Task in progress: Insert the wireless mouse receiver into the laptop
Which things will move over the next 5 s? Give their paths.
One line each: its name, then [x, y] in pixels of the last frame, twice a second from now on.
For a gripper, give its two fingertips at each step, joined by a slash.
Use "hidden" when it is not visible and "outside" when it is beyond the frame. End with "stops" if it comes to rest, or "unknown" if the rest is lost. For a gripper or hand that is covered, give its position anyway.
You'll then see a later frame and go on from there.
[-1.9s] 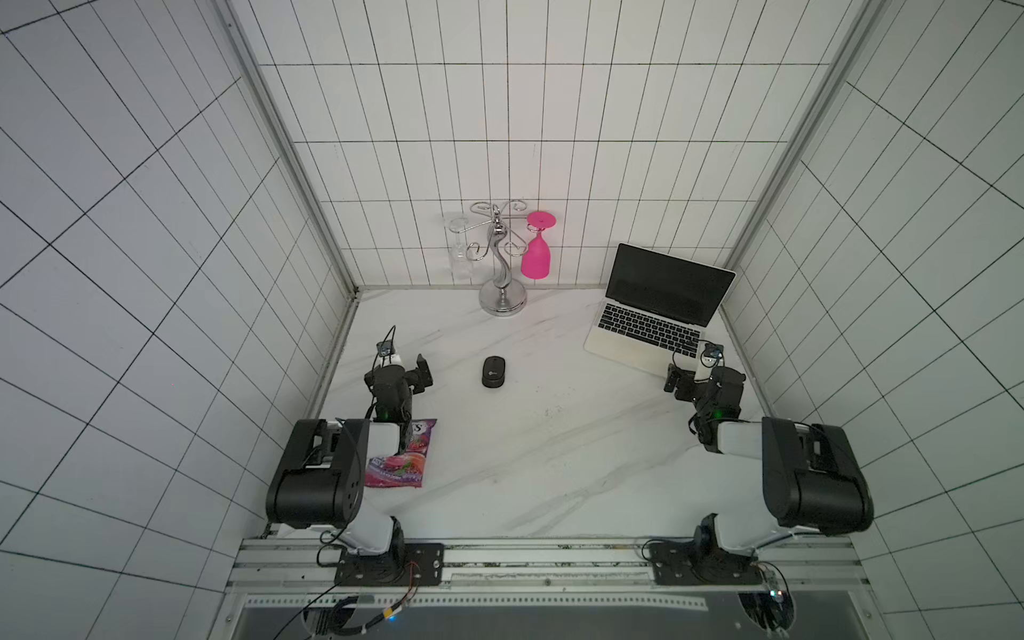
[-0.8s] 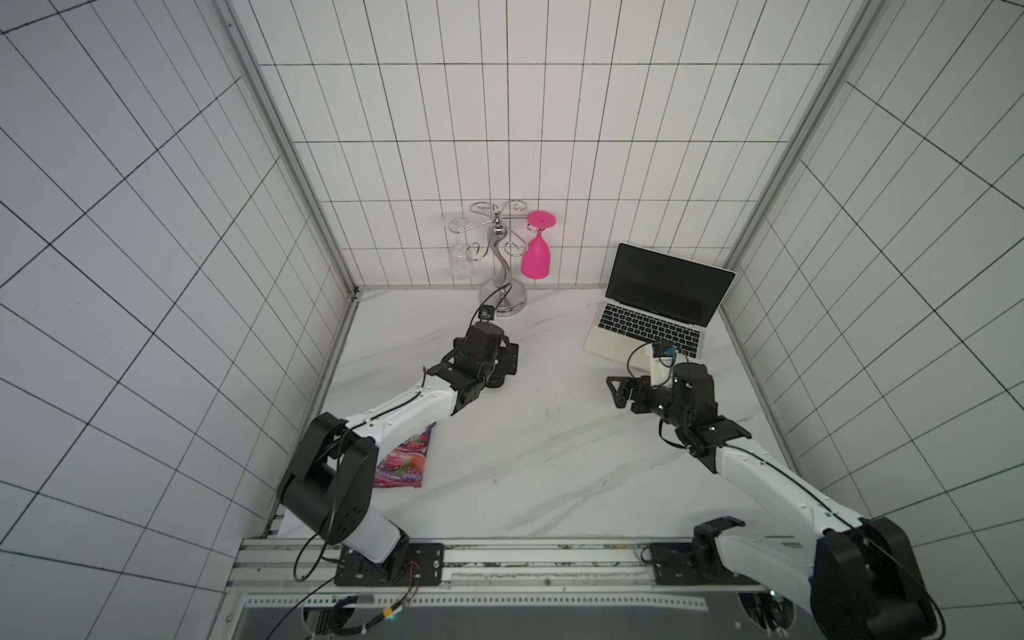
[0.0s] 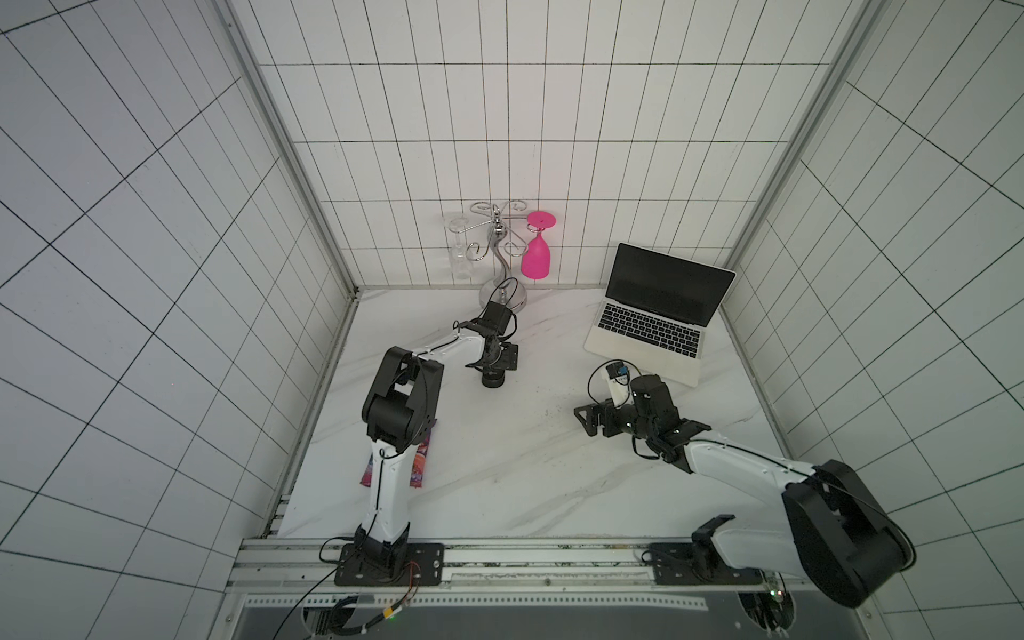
black wireless mouse: [493, 371] [492, 379] [513, 359] [538, 344] [545, 345] [547, 362] [566, 395] [558, 401] [555, 404] [544, 396] [540, 384]
robot's left gripper: [481, 360]/[512, 362] [486, 364]/[506, 367] [504, 336]/[522, 332] [543, 330]/[552, 328] [549, 328]/[556, 328] [524, 339]/[539, 333] [524, 385]/[545, 380] [546, 400]/[560, 396] [556, 405]/[563, 403] [540, 403]/[545, 401] [529, 376]/[533, 374]
robot's right gripper: [574, 412]/[604, 403] [572, 412]/[601, 403] [574, 393]/[594, 393] [563, 354]/[566, 353] [540, 355]/[539, 353] [539, 373]/[543, 368] [560, 413]/[575, 396] [556, 425]/[569, 404] [557, 429]/[570, 408] [566, 430]/[593, 406] [560, 387]/[577, 397]

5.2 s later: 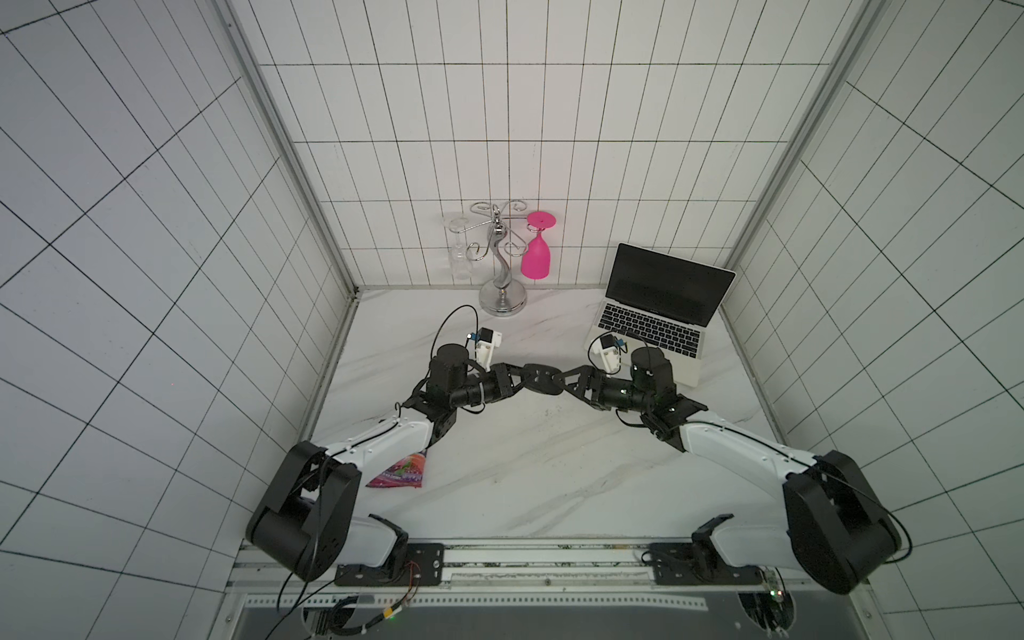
black wireless mouse: [541, 379] [540, 385] [540, 391] stops
black battery cover: [555, 382] [555, 389] [554, 395] [554, 402] [555, 402] [564, 412] [579, 431] [594, 449] [600, 456] stops
robot's left gripper: [531, 376]/[535, 374] [532, 377]/[536, 375] [530, 380]/[533, 379] [526, 394]/[530, 392] stops
robot's right gripper: [554, 378]/[567, 386] [547, 382]/[554, 386] [549, 388]/[555, 390] [574, 394]/[587, 402] [550, 399]/[570, 405] [542, 401]/[567, 406] [544, 403]/[569, 407] [560, 398]/[575, 402] [555, 391]/[562, 395] [552, 391]/[557, 394] [547, 390]/[552, 393]

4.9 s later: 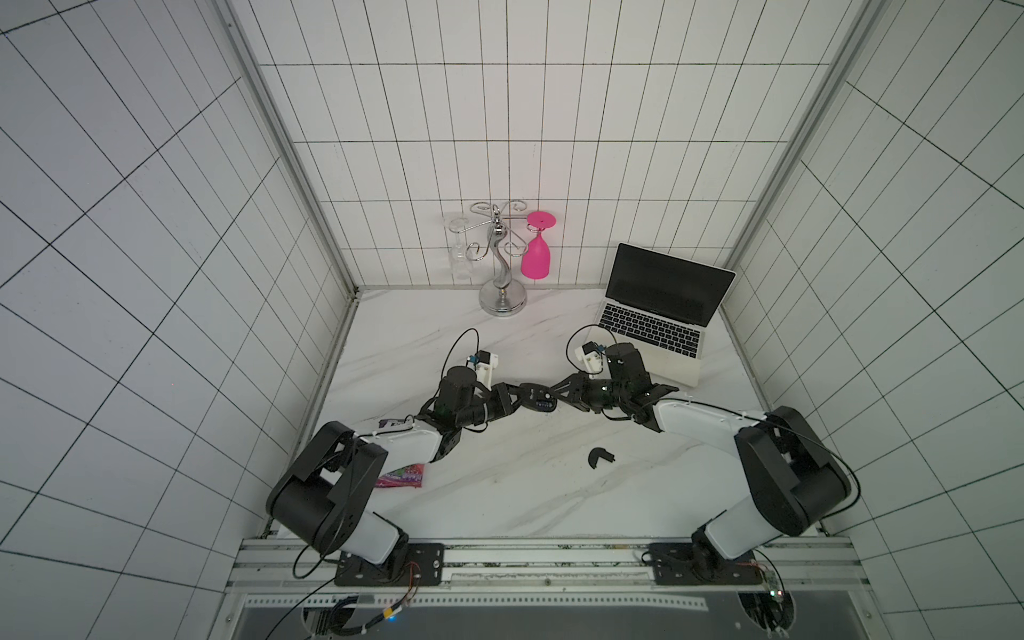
black wireless mouse: [536, 397] [536, 389] [537, 394] [538, 398] [536, 403] [534, 408] [534, 410] [528, 413] [523, 416] stops
small USB receiver: [547, 395] [547, 387] [548, 392] [549, 397] [548, 402] [547, 408] [549, 406] [554, 409] [569, 417] [580, 428] [581, 429]
robot's left gripper: [526, 394]/[529, 393] [525, 388]/[528, 386] [525, 387]/[528, 386] [527, 396]/[531, 394] [525, 406]/[529, 404] [525, 407]/[529, 405] [524, 406]/[528, 404] [516, 412]/[521, 410] [512, 413]/[520, 409] [492, 404]/[516, 396] [540, 344]/[565, 337]
robot's right gripper: [548, 391]/[553, 395] [547, 380]/[551, 385] [548, 379]/[551, 384] [542, 377]/[545, 382] [556, 386]/[567, 393] [550, 400]/[559, 404] [548, 406]/[552, 408] [555, 405]/[557, 406] [572, 425]/[575, 426] [587, 424]/[600, 430] [669, 359]/[694, 383]

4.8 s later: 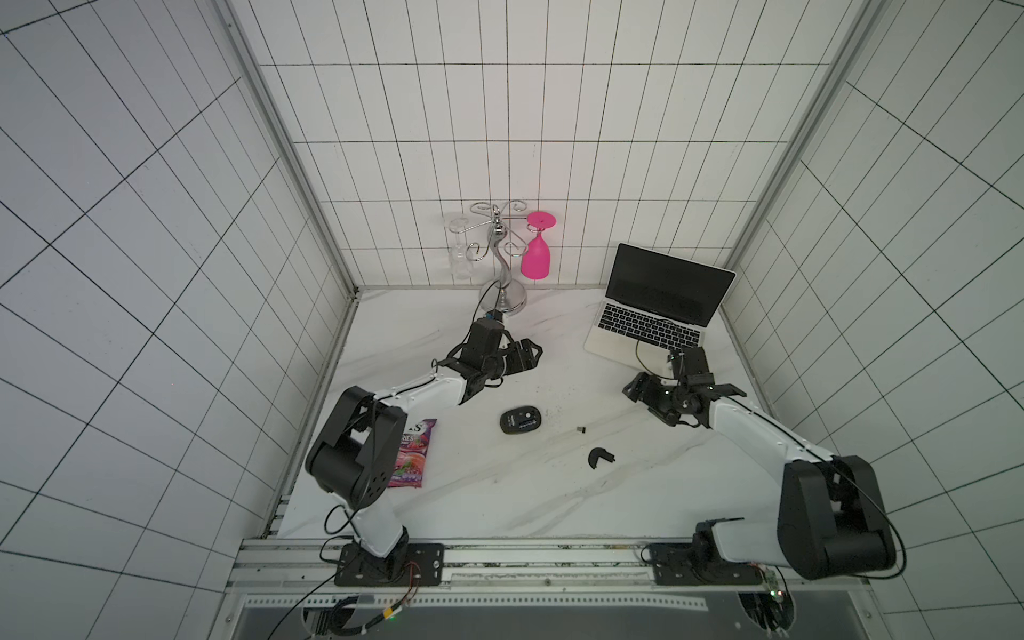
silver laptop: [658, 315] [658, 315] [656, 316] [645, 317] [620, 320] [608, 322] [608, 322] [609, 322] [611, 322] [598, 331] [558, 332]
robot's left gripper: [515, 358]/[541, 351] [557, 339]/[581, 332] [589, 340]/[611, 335] [576, 355]/[594, 351] [522, 375]/[541, 368] [524, 380]/[546, 375] [556, 384]/[577, 377] [573, 381]/[590, 368] [583, 374]/[592, 363] [574, 377]/[576, 375] [530, 385]/[531, 382]
robot's right gripper: [625, 390]/[649, 407] [707, 359]/[729, 387] [701, 344]/[717, 365] [671, 359]/[683, 374] [601, 382]/[614, 392] [586, 382]/[608, 391] [665, 345]/[695, 358] [674, 327]/[693, 333] [669, 319]/[685, 324] [670, 331]/[690, 339] [641, 348]/[662, 352]

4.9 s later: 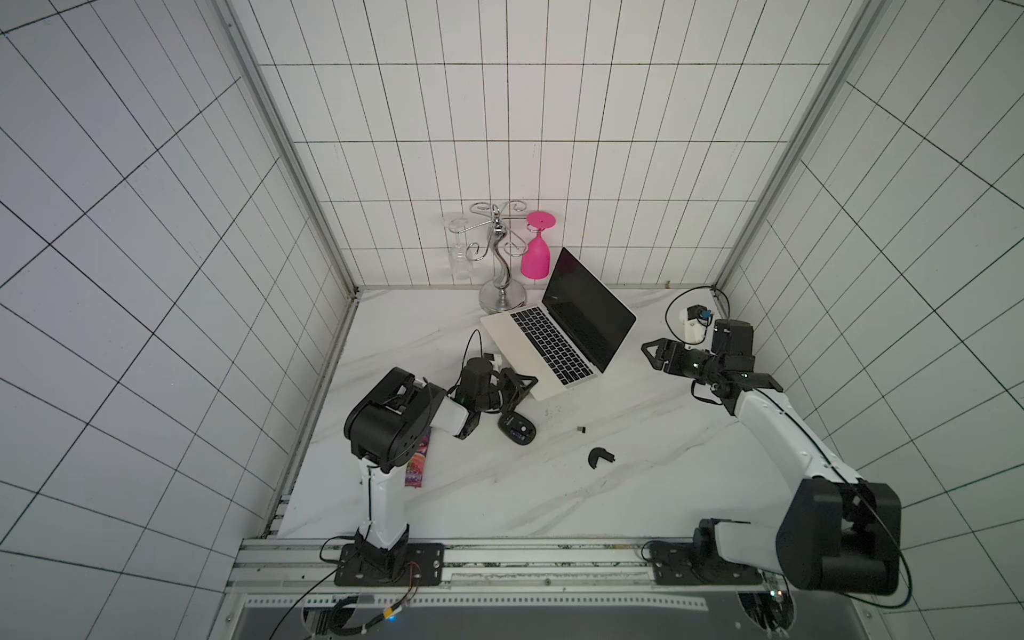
small USB receiver: [581, 429] [581, 429] [581, 429] [581, 429] [581, 429] [579, 427] [575, 415] [571, 399] [570, 390] stops
silver laptop: [560, 331] [544, 339] [536, 342] stops
robot's left gripper: [534, 383]/[535, 381] [502, 399]/[507, 389] [485, 394]/[499, 382] [509, 387]/[521, 381] [510, 391]/[522, 385] [510, 390]/[522, 385] [512, 389]/[522, 384] [521, 387]/[531, 382] stops
robot's right gripper: [643, 346]/[665, 351] [607, 380]/[628, 376] [586, 431]/[594, 417] [584, 434]/[588, 421] [583, 439]/[586, 429] [582, 435]/[584, 427] [580, 428]/[582, 422] [583, 407]/[586, 403] [579, 401]/[583, 398] stops

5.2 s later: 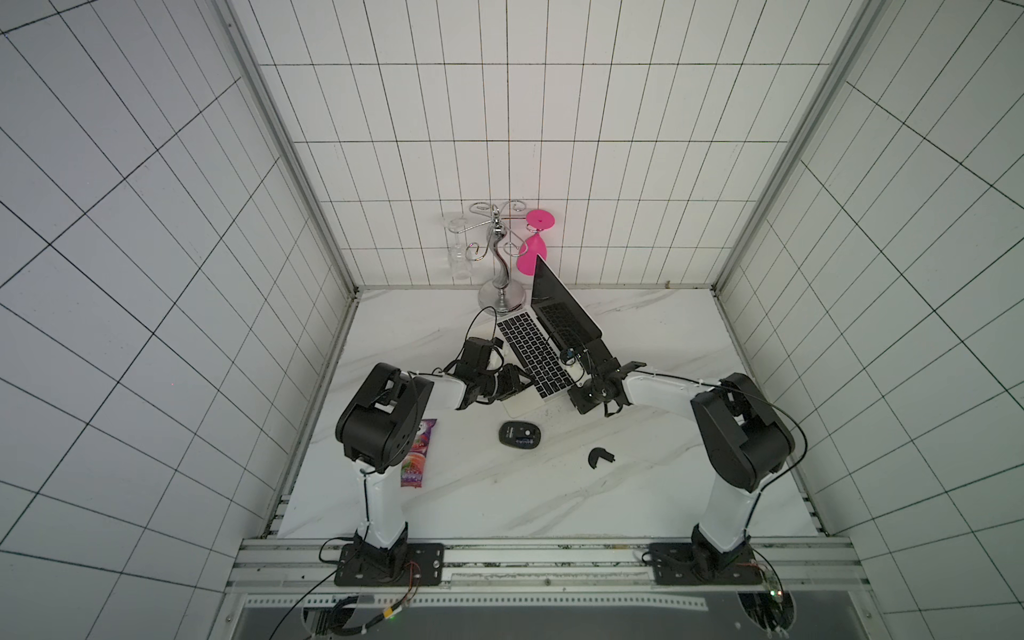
small USB receiver: [570, 390] [568, 392] [566, 394] [565, 392] [563, 390] [563, 390] [561, 387] [560, 387] [560, 388] [564, 383] [591, 368]
silver laptop: [536, 341] [536, 341] [536, 341] [536, 341] [536, 341] [535, 340] [533, 339] [534, 337] [537, 336] [537, 333] [551, 326]
robot's left gripper: [525, 387]/[535, 382] [526, 387]/[535, 382] [526, 387]/[535, 382] [526, 387]/[535, 382] [526, 387]/[534, 382] [525, 386]/[534, 382] [519, 382]/[531, 376] [484, 390]/[504, 379] [483, 402]/[504, 390] [509, 401]/[527, 394] [550, 400]/[569, 394]
robot's right gripper: [574, 399]/[578, 396] [571, 400]/[576, 397] [570, 400]/[573, 398] [570, 399]/[574, 397] [572, 398]/[576, 395] [570, 396]/[574, 393] [564, 396]/[581, 388] [560, 389]/[579, 392] [561, 385]/[574, 390] [565, 385]/[584, 390] [604, 422]/[627, 429]

